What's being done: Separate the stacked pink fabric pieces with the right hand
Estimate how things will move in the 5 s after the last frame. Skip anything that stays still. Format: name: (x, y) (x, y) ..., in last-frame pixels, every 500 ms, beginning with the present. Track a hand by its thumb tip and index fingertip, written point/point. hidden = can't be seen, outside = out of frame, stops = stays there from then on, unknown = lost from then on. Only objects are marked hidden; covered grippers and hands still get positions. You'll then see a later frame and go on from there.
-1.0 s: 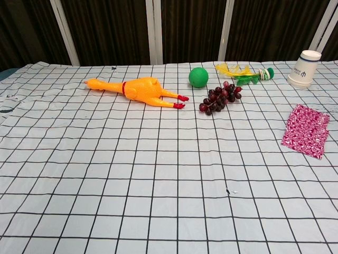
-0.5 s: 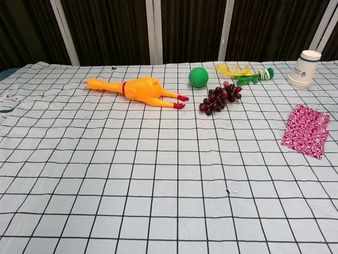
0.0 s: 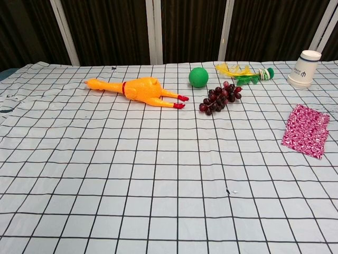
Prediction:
pink patterned fabric piece: (303, 144) (303, 144) (303, 144) (303, 144) (303, 144) (302, 149) (296, 157) (286, 169) (288, 165) stops
robot hand with orange fingertip: outside outside outside (337, 159)/(308, 133) (336, 160)/(304, 141) (334, 165)/(302, 148) (329, 175)/(296, 158) (322, 188)/(286, 170) (333, 160)/(299, 143) (337, 151)/(316, 131) (337, 156)/(318, 139)

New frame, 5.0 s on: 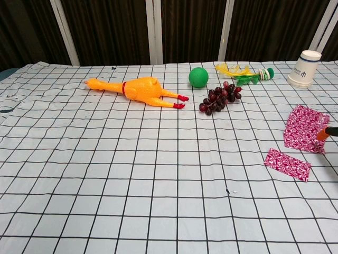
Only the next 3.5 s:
pink patterned fabric piece: (305, 142) (304, 143) (293, 142) (275, 138) (256, 138) (243, 137) stops
robot hand with orange fingertip: (337, 156)/(318, 139) (337, 156)/(311, 145) (325, 155)/(299, 144) (302, 151)/(281, 141) (281, 149)/(262, 140) (272, 139)/(252, 131) (296, 106)/(277, 98) (337, 79)/(333, 69)

